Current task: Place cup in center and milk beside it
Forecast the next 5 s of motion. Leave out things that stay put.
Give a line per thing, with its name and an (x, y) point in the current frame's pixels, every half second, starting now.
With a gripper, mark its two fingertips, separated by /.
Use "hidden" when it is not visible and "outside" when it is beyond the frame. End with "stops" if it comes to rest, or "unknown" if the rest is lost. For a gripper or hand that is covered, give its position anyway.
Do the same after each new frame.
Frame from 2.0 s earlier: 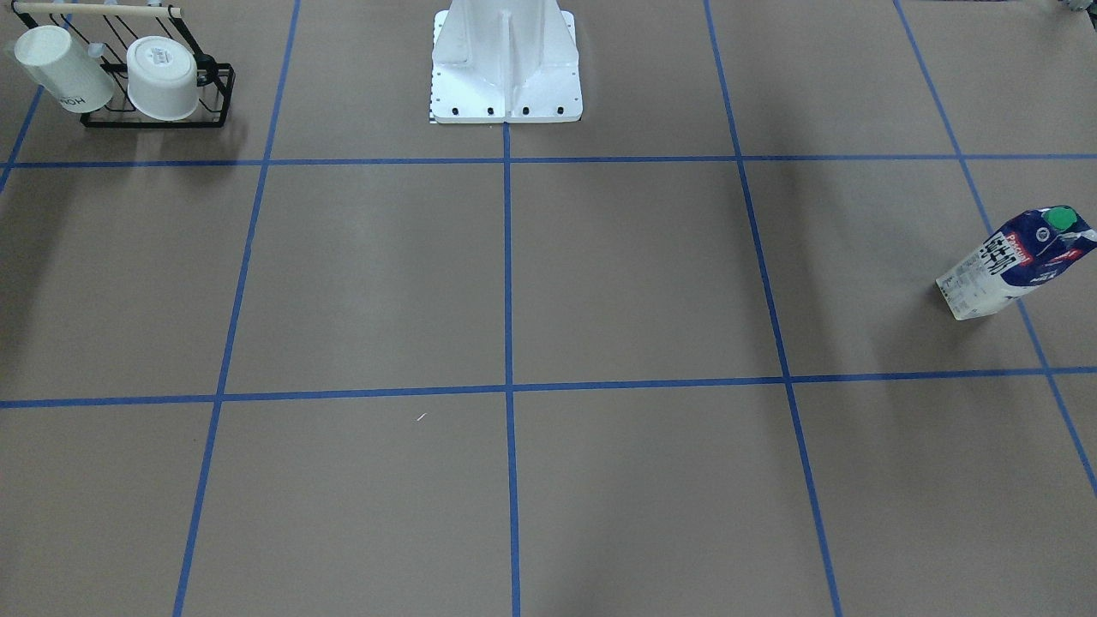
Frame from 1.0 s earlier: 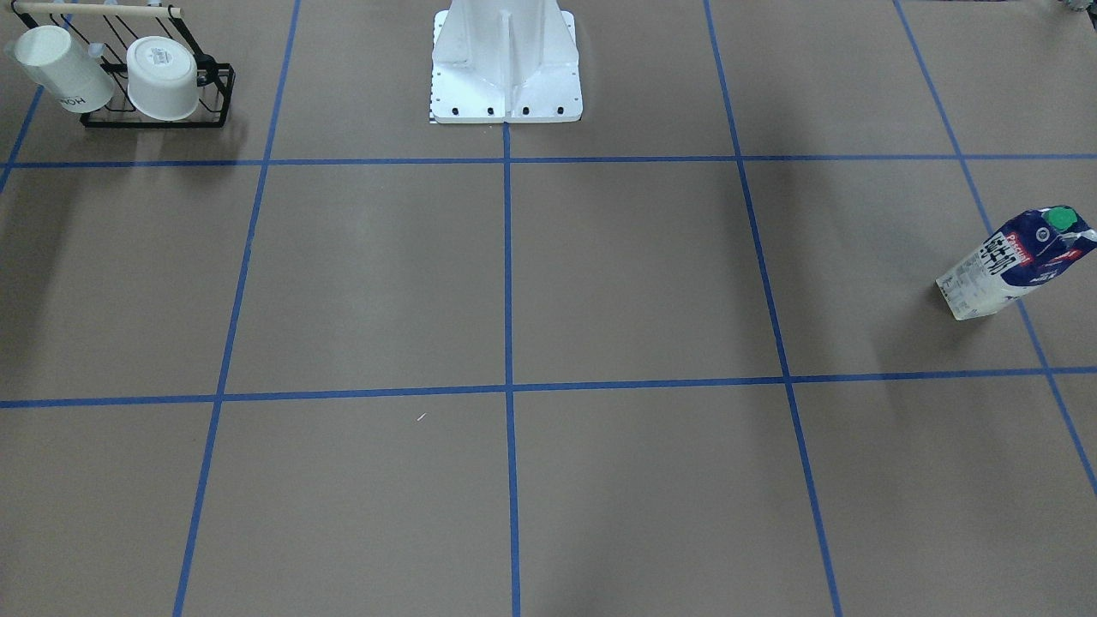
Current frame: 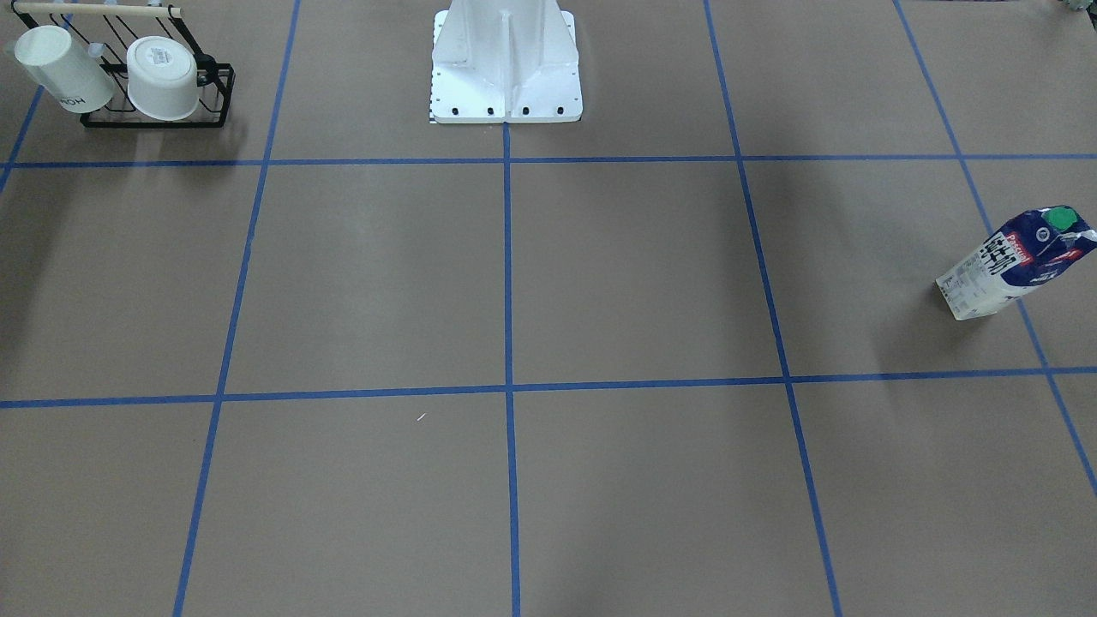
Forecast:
white cup with handle: hidden hidden hidden hidden hidden hidden (91, 338) (214, 333) (379, 322) (497, 267) (501, 265)
robot's right gripper: outside outside outside outside outside outside outside (237, 337)/(233, 338) (397, 289)/(393, 288) (473, 250)/(470, 249) (486, 244)/(481, 243)

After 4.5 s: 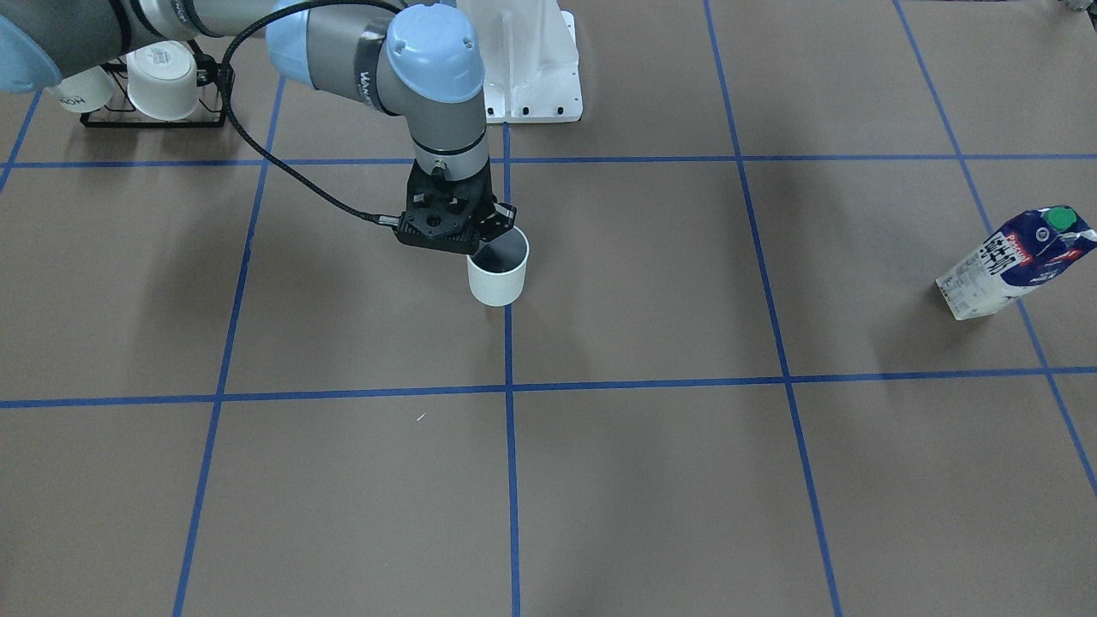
robot's left gripper: outside outside outside outside outside outside outside/(1068, 202) (1093, 211)/(1034, 208) (1088, 224)/(1029, 222) (1075, 239)/(1018, 239) (1060, 247)/(1021, 246)
robot's right gripper: (473, 250)/(470, 249) (486, 244)/(481, 243) (497, 257)/(464, 253) (429, 310)/(354, 304) (203, 367)/(112, 373) outside outside stops

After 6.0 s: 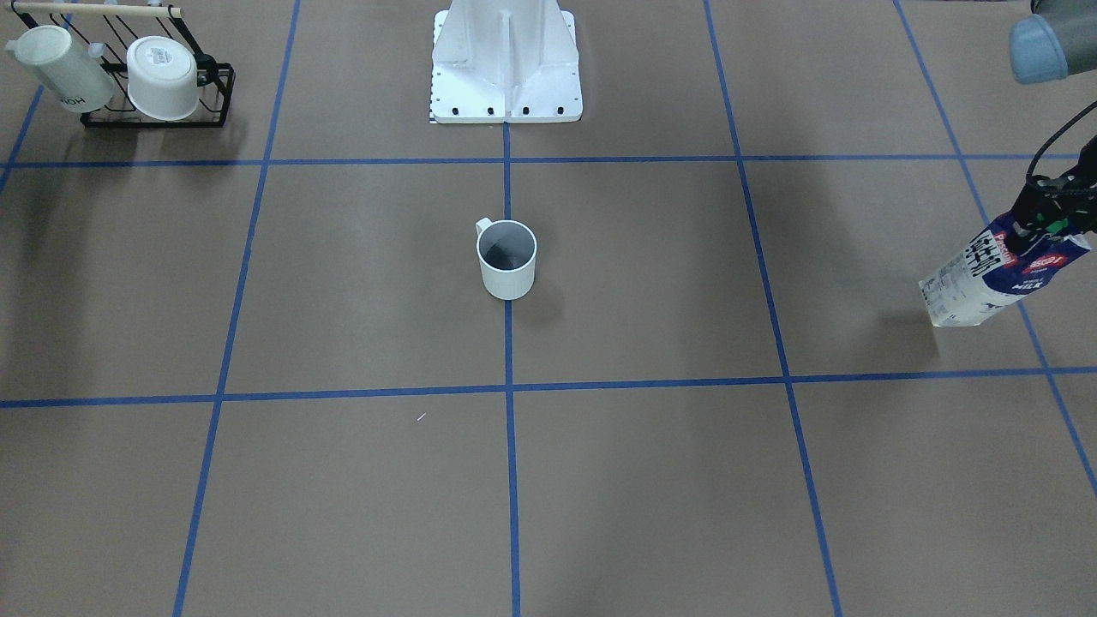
blue and white milk carton: (1001, 269) (838, 265) (674, 261) (593, 255) (579, 249) (573, 247) stops
robot's left gripper: (1036, 253)/(1004, 251) (849, 263)/(818, 264) (658, 246)/(626, 249) (605, 236)/(574, 238) (591, 230)/(560, 231) (607, 227)/(550, 229) (647, 214)/(575, 212) (835, 243)/(754, 236) (1035, 258)/(948, 246) outside outside

